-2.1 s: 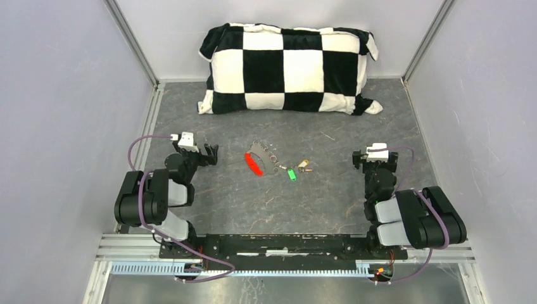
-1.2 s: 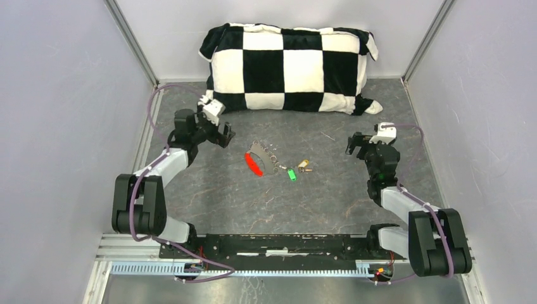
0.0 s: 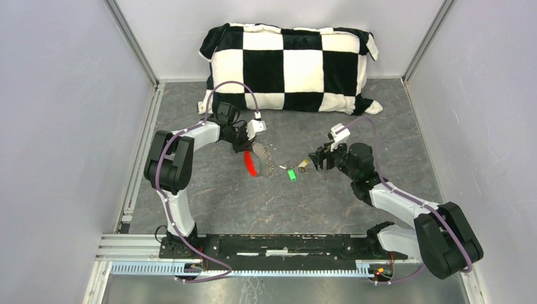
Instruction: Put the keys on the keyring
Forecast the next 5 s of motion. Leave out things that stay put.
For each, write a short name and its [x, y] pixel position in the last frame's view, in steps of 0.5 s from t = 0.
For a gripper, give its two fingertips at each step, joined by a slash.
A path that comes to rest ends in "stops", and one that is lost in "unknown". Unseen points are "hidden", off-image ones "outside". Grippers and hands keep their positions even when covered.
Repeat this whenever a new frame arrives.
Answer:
metal keyring with red handle: [259, 160] [260, 162] [260, 162] [260, 162] [260, 162] [259, 162] [258, 162] [259, 162] [260, 162] [259, 168] [263, 183]
robot's left gripper: [252, 148]/[253, 149] [253, 151]/[253, 151] [253, 145]/[257, 153] [257, 144]/[258, 147] [257, 149]/[257, 149] [255, 141]/[260, 153] [256, 138]/[258, 147] [259, 146]/[259, 146] [258, 144]/[258, 144] [255, 151]/[255, 151] [261, 168]/[261, 168]
robot's right gripper: [309, 154]/[323, 145] [283, 169]/[293, 158] [280, 166]/[289, 153] [280, 167]/[289, 154] [280, 167]/[289, 155] [281, 164]/[289, 153] [279, 166]/[287, 154] [280, 166]/[286, 157] [279, 166]/[284, 157] [274, 165]/[279, 148] [269, 173]/[271, 151]

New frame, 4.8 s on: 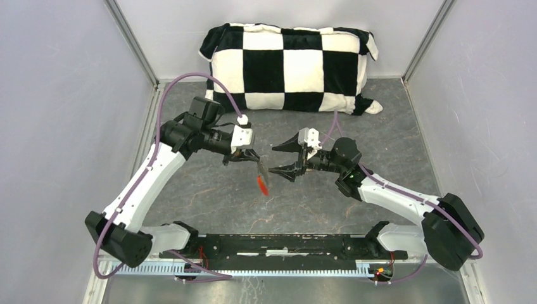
robot's left gripper: [259, 160]/[259, 160] [261, 174]/[261, 174] [262, 170]/[262, 170] [264, 157]/[264, 157] [263, 158]/[263, 158] [260, 155]/[262, 167] [251, 169]/[251, 181] [256, 171]/[255, 180] [259, 169]/[259, 175] [257, 169]/[257, 170] [257, 169]/[257, 169]
robot's right gripper: [269, 169]/[272, 149] [268, 177]/[269, 156] [266, 181]/[270, 157] [257, 179]/[265, 161] [259, 161]/[259, 161] [264, 166]/[264, 166] [265, 164]/[265, 164] [259, 165]/[259, 165] [256, 165]/[256, 165] stops

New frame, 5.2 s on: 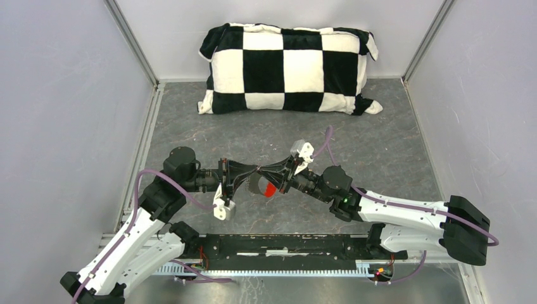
metal keyring with red handle: [262, 185] [260, 186] [261, 186] [262, 188] [263, 190] [277, 205] [282, 199] [279, 195] [276, 196] [262, 204] [261, 205]
robot's left gripper: [257, 169]/[257, 169] [257, 169]/[257, 169] [259, 168]/[259, 168] [259, 168]/[259, 170] [259, 171]/[259, 171] [261, 180]/[261, 180] [261, 184]/[261, 186] [255, 192]/[252, 201] [253, 190]/[250, 200] [250, 192]/[246, 204] [243, 195]/[236, 205]
robot's right gripper: [257, 169]/[257, 169] [256, 171]/[256, 171] [256, 171]/[256, 171] [256, 174]/[256, 174] [256, 175]/[256, 175] [264, 177]/[267, 169] [270, 179]/[284, 160] [291, 199]/[306, 190] [285, 192]/[289, 189] [279, 185]/[281, 183] [285, 206]/[291, 200]

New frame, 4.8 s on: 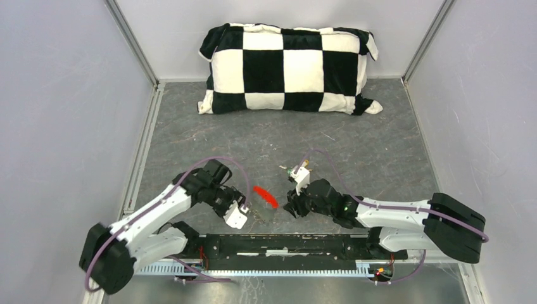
metal keyring with red handle: [261, 205] [261, 205] [261, 205] [261, 205] [261, 204] [262, 203] [262, 192] [261, 182] [252, 180] [257, 191] [268, 197]
robot's left gripper: [245, 202]/[238, 214] [239, 181]/[233, 189] [240, 189]/[236, 194] [241, 189]/[238, 192] [242, 192]/[240, 193] [240, 194]/[240, 194] [249, 174]/[249, 174] [254, 169]/[254, 169] [253, 180]/[253, 180] [259, 181]/[259, 181] [262, 179]/[262, 179]
robot's right gripper: [283, 206]/[290, 199] [284, 206]/[288, 201] [284, 203]/[286, 201] [285, 204]/[285, 203] [285, 203]/[285, 203] [286, 204]/[286, 204] [285, 200]/[285, 200] [276, 183]/[278, 181] [267, 192]/[267, 180] [270, 192]/[270, 179] [267, 186]/[268, 174]

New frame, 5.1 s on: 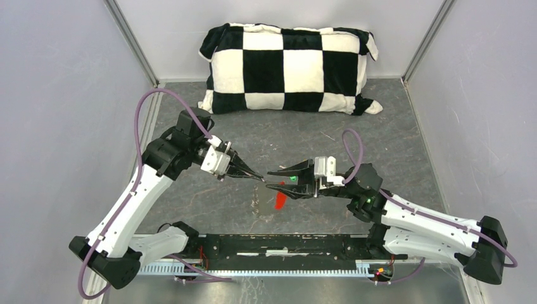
metal keyring with red handle: [269, 198] [272, 182] [270, 176] [265, 191] [269, 192] [266, 194] [270, 193] [271, 192] [269, 191] [272, 191] [266, 195]
robot's left gripper: [262, 179]/[262, 179] [264, 174]/[264, 174] [265, 168]/[263, 179] [261, 177]/[260, 180] [264, 180]/[262, 186] [263, 182]/[261, 188] [265, 182]/[264, 187] [267, 179]/[266, 184] [266, 182]/[264, 189] [266, 185]/[265, 187] [264, 187]/[264, 187]
robot's right gripper: [266, 184]/[267, 173] [264, 173]/[264, 173] [264, 170]/[264, 170] [265, 178]/[265, 178] [262, 181]/[262, 181] [264, 182]/[264, 182] [266, 180]/[266, 180] [264, 177]/[264, 177] [264, 177]/[264, 177] [263, 179]/[263, 179] [262, 182]/[263, 177]

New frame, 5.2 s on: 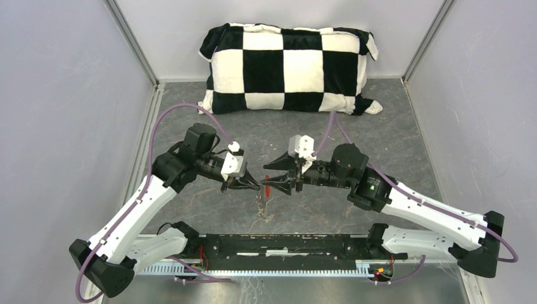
robot's left gripper: [261, 188]/[261, 188] [261, 187]/[261, 187] [261, 187]/[261, 187] [262, 182]/[260, 188] [263, 181]/[262, 189] [267, 176]/[266, 181] [267, 180]/[265, 186] [265, 185]/[265, 185] [258, 189]/[258, 189] [256, 189]/[256, 189] [262, 183]/[262, 183]
robot's right gripper: [261, 181]/[263, 167] [261, 188]/[262, 177] [258, 184]/[258, 180] [260, 182]/[260, 182] [266, 183]/[266, 183] [269, 179]/[269, 179] [265, 178]/[265, 178] [263, 182]/[263, 178] [261, 191]/[262, 169] [261, 196]/[260, 180] [262, 190]/[262, 179]

